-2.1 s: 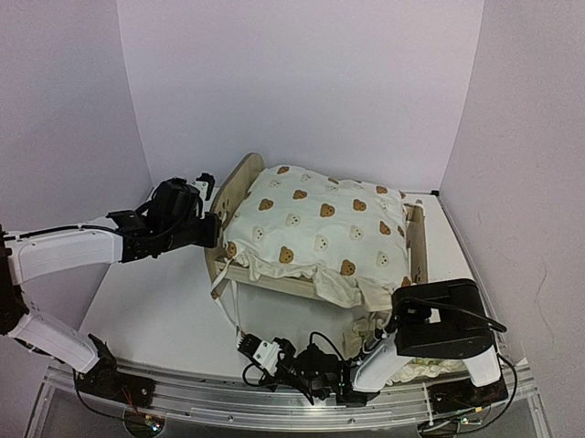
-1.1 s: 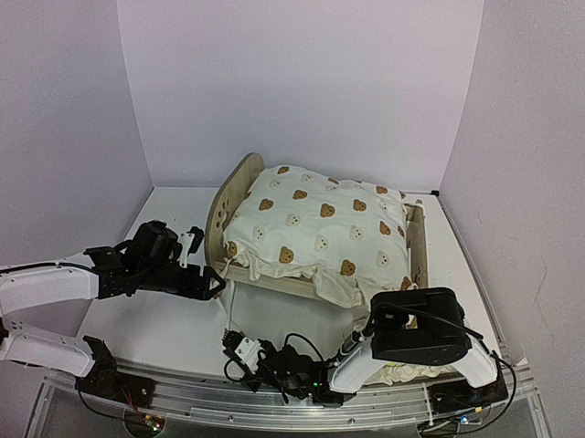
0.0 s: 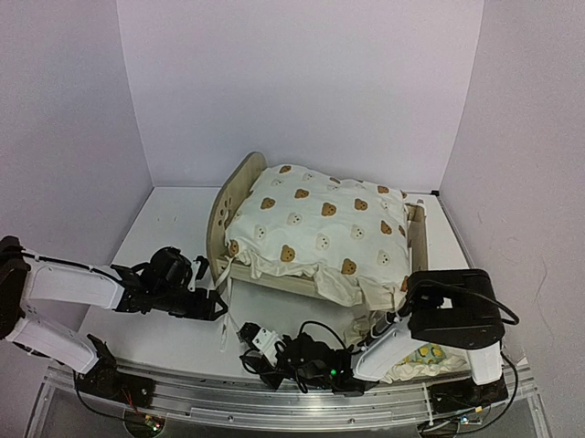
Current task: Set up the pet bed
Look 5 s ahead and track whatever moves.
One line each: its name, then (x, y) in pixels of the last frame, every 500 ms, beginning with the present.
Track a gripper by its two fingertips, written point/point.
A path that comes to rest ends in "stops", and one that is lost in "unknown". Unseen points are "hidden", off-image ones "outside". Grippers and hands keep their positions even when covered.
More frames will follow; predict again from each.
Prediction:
robot's left gripper: (204, 308)/(227, 309) (204, 306)/(226, 306) (198, 302)/(219, 303) (194, 299)/(213, 299) (199, 287)/(214, 287) (195, 285)/(209, 284) (194, 285)/(208, 284) (192, 281)/(206, 280) (192, 280)/(206, 279) (193, 279)/(206, 278) (195, 274)/(208, 272)
robot's right gripper: (242, 356)/(249, 345) (233, 351)/(242, 339) (236, 340)/(236, 340) (239, 337)/(239, 337) (233, 307)/(233, 307) (233, 289)/(233, 289) (229, 282)/(229, 282) (235, 283)/(235, 283) (234, 280)/(234, 280) (223, 277)/(223, 277) (223, 277)/(223, 277)

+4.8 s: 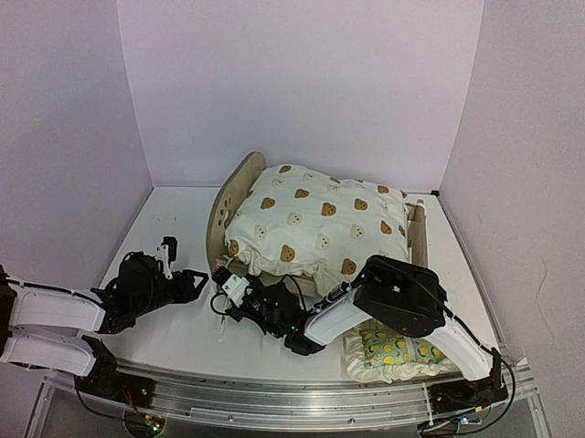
robot's left gripper: (192, 277)/(206, 276) (197, 274)/(210, 273) (197, 276)/(210, 275) (197, 274)/(210, 273) (195, 274)/(208, 273) (195, 274)/(208, 272) (196, 272)/(210, 271) (200, 269)/(215, 267) (200, 261)/(215, 259) (203, 262)/(218, 260) (214, 269)/(225, 263)
robot's right gripper: (220, 277)/(220, 277) (235, 286)/(236, 285) (254, 292)/(263, 284) (261, 304)/(274, 295) (262, 303)/(276, 293) (265, 298)/(267, 297) (264, 296)/(264, 296) (254, 286)/(254, 286) (238, 275)/(238, 275) (230, 272)/(230, 272) (227, 267)/(227, 267)

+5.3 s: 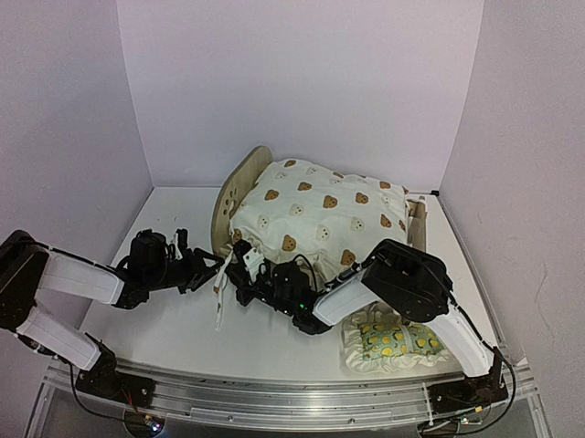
robot's left gripper: (214, 270)/(222, 260) (219, 268)/(224, 257) (220, 269)/(224, 260) (223, 265)/(223, 265) (218, 256)/(218, 256) (213, 254)/(213, 254) (211, 252)/(211, 252) (211, 253)/(211, 253) (204, 247)/(204, 247) (200, 208)/(200, 208) (197, 181)/(197, 181)
robot's right gripper: (226, 266)/(226, 266) (226, 270)/(226, 270) (225, 271)/(225, 271) (223, 272)/(223, 272) (221, 278)/(230, 268) (234, 298)/(246, 284) (220, 290)/(234, 277) (211, 298)/(221, 290) (231, 297)/(231, 297) (249, 301)/(249, 301) (242, 290)/(242, 290)

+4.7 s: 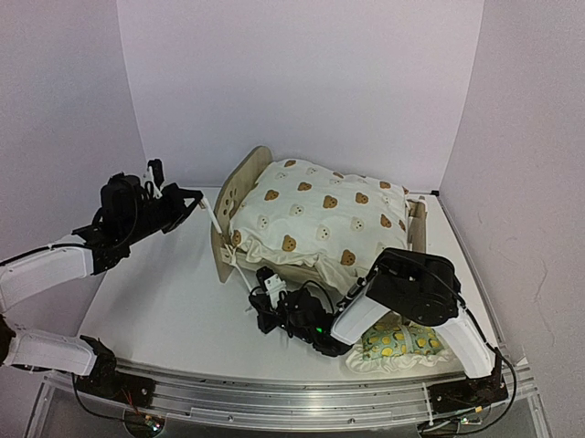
robot's left gripper: (199, 195)/(199, 194) (194, 184)/(194, 183) (165, 209)/(188, 196) (209, 233)/(240, 234) (335, 282)/(361, 315) (352, 292)/(374, 327) (344, 292)/(365, 329) (349, 290)/(368, 328) (357, 285)/(376, 322) (378, 286)/(395, 315) (384, 292)/(384, 292)
robot's right gripper: (252, 297)/(252, 297) (242, 292)/(244, 291) (241, 322)/(257, 304) (346, 252)/(386, 238) (428, 241)/(460, 240) (423, 268)/(444, 269) (411, 247)/(436, 249) (400, 251)/(422, 252) (395, 253)/(415, 255) (411, 238)/(434, 240) (412, 248)/(435, 250)

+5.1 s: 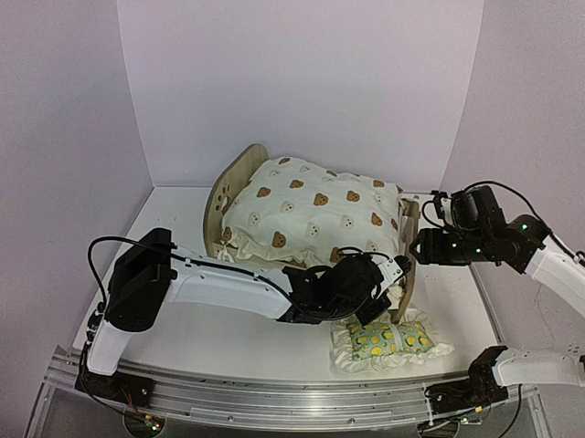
robot's left gripper: (384, 292)/(384, 292) (385, 255)/(385, 255) (383, 244)/(383, 244) (382, 242)/(382, 242) (381, 240)/(381, 241) (380, 239)/(380, 239) (380, 239)/(380, 239) (382, 241)/(382, 241) (382, 244)/(382, 244) (373, 242)/(386, 256) (318, 213)/(351, 241)
robot's right gripper: (411, 248)/(434, 250) (403, 255)/(423, 255) (396, 257)/(410, 256) (399, 262)/(404, 261) (404, 258)/(404, 258) (398, 255)/(398, 255) (390, 244)/(390, 244) (392, 236)/(392, 236) (395, 232)/(395, 232) (399, 267)/(416, 273) (408, 275)/(431, 280)

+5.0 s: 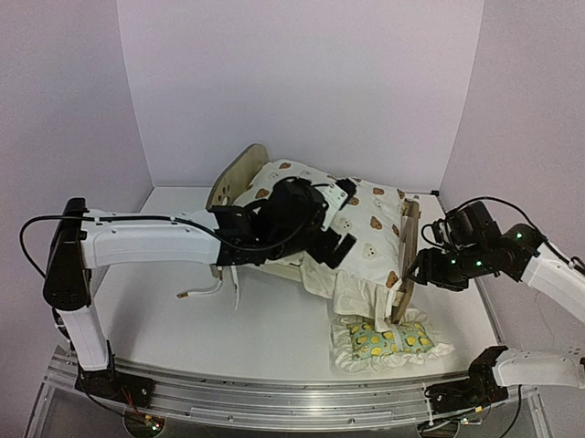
wooden pet bed frame: (310, 232) (309, 232) (302, 226) (258, 223) (252, 223) stops
white bear-print cushion with ties: (314, 229) (313, 229) (306, 222) (261, 216) (255, 216) stops
small ruffled lemon-print pillow: (390, 339) (388, 339) (388, 324) (351, 303) (346, 303) (346, 303) (346, 303) (356, 299) (393, 267) (400, 278) (396, 283)
robot's left gripper: (318, 213)/(351, 241) (197, 173)/(228, 179) (217, 179)/(220, 180) (159, 187)/(174, 187) (168, 179)/(205, 181) (250, 199)/(285, 214) (305, 230)/(335, 250) (344, 247)/(369, 263) (345, 247)/(370, 262) (348, 256)/(373, 278) (302, 269)/(328, 291)
robot's right gripper: (408, 275)/(431, 280) (405, 279)/(422, 282) (403, 266)/(407, 267) (358, 244)/(362, 245) (368, 270)/(402, 274) (388, 300)/(419, 311) (377, 294)/(394, 302) (390, 279)/(390, 279) (422, 244)/(422, 244) (417, 262)/(437, 263) (389, 272)/(409, 273)

